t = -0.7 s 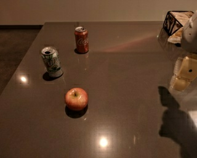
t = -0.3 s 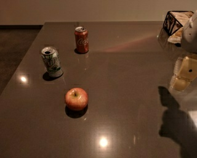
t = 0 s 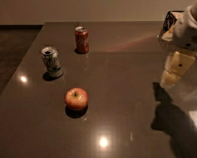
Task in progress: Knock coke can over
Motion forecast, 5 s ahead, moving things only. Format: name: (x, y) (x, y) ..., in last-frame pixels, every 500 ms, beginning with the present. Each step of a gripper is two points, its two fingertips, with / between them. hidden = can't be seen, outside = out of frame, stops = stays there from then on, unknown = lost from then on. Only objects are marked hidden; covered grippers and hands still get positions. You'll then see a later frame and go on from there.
red coke can: (82, 40) (82, 40) (82, 40) (82, 40) (82, 40) (82, 40) (82, 40) (81, 40) (83, 41) (91, 44) (107, 49)
robot gripper: (165, 87)/(167, 69) (135, 75)/(138, 59) (109, 66)/(114, 52) (89, 59)/(96, 46) (78, 53)/(88, 41) (69, 47)/(82, 37) (66, 44)/(80, 35) (71, 40)/(78, 35) (74, 39)/(79, 35) (82, 42)/(85, 37) (98, 50)/(100, 44)

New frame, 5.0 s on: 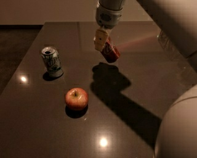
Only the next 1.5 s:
red coke can: (107, 49) (112, 54) (116, 58) (119, 61)
robot gripper: (98, 50)/(100, 44) (104, 56)/(105, 49) (109, 61)/(110, 54) (113, 65)/(113, 57)

